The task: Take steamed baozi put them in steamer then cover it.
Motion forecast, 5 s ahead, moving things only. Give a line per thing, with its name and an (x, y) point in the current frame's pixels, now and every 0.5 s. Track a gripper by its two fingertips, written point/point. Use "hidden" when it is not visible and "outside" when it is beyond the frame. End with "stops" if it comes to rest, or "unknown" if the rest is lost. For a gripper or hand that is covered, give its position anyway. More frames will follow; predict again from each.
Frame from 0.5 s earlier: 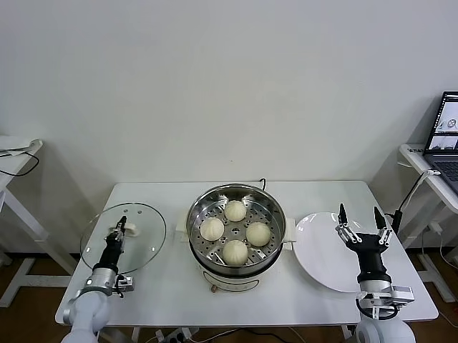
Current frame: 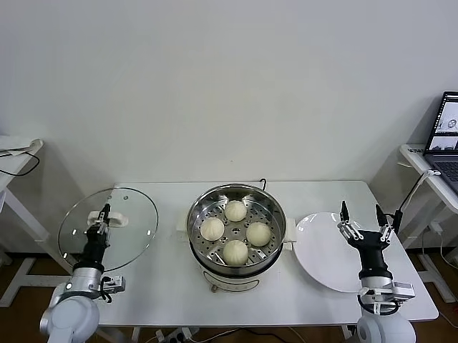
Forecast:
glass lid with white handle: (108, 229) (141, 225) (173, 221) (206, 217) (224, 218) (234, 219) (236, 221) stops
robot's left gripper: (108, 202)/(110, 204) (128, 187)/(129, 190) (169, 183)/(170, 186) (203, 187)/(204, 189) (224, 188)/(224, 191) (235, 188)/(236, 191) (236, 190)/(237, 193) (236, 193)/(236, 196) stops
robot's right gripper: (379, 205)/(346, 202) (383, 205)/(350, 201) (382, 207)/(349, 203) (382, 212)/(350, 207) (380, 214)/(348, 209) (377, 214)/(345, 210) stops

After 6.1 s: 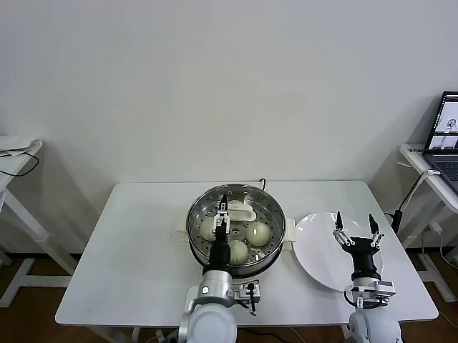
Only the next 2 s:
robot's left gripper: (226, 194)/(228, 212) (192, 189)/(203, 209) (128, 187)/(162, 203) (105, 205)/(144, 214) (102, 215)/(141, 220)
robot's right gripper: (372, 214)/(341, 211) (370, 214)/(340, 211) (374, 208)/(342, 206) (377, 202)/(343, 200) (375, 202)/(341, 201)

